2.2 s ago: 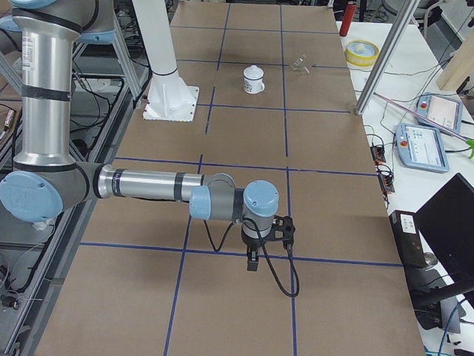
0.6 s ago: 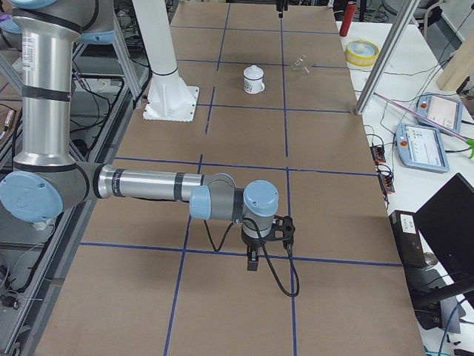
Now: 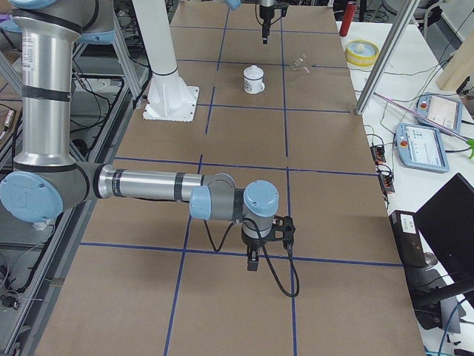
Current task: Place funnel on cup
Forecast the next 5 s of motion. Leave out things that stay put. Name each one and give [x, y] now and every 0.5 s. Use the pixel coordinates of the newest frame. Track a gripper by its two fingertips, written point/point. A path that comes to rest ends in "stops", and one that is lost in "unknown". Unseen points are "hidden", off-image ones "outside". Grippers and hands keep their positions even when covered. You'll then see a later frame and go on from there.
white round lid: [253, 71] [253, 71] [253, 71] [253, 71] [253, 71] [253, 71] [254, 69] [256, 63] [257, 51] [255, 52] [254, 59]
robot's left gripper: [266, 39]/[263, 46] [254, 56]/[254, 65] [253, 64]/[253, 72] [253, 68]/[253, 73] [253, 68]/[253, 73] [252, 69]/[252, 74] [251, 69]/[251, 73] [252, 63]/[252, 66] [257, 45]/[257, 49] [253, 47]/[253, 50] [251, 59]/[250, 63]

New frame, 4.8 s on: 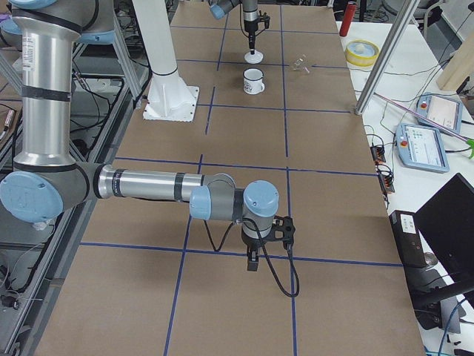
white round lid: [253, 56] [254, 61] [256, 66] stops
clear glass funnel: [299, 64] [299, 64] [299, 64] [299, 64] [299, 64] [299, 64] [299, 64] [299, 63] [299, 63] [298, 62] [296, 52]
robot's left gripper: [251, 55]/[251, 57] [253, 62]/[252, 65] [254, 61]/[253, 68] [264, 54]/[264, 62] [276, 56]/[281, 61] [285, 59]/[292, 61] [294, 62]/[303, 62] [297, 63]/[304, 63] [300, 64]/[302, 64] [302, 63]/[302, 63] [303, 54]/[303, 54]

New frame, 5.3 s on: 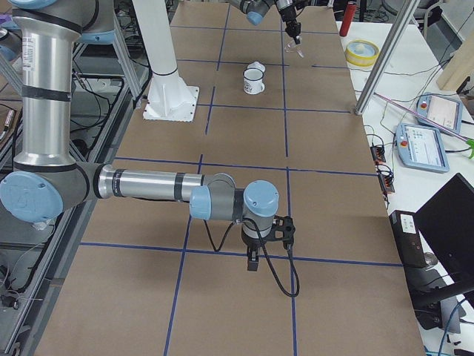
clear glass funnel: [294, 46] [283, 38] [272, 38] [260, 53] [255, 62] [254, 68] stops
robot's left gripper: [296, 48]/[297, 47] [286, 35]/[286, 35] [270, 44]/[271, 44] [256, 60]/[256, 60] [254, 69]/[254, 70] [253, 70]/[253, 72] [255, 66]/[254, 75] [276, 47]/[277, 53] [293, 11]/[292, 18] outside/[289, 3] outside/[272, 1]

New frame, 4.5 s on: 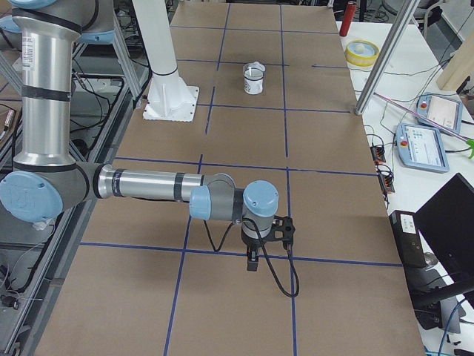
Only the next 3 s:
robot's left gripper: outside/[290, 3] outside/[273, 1] outside/[267, 0] stops

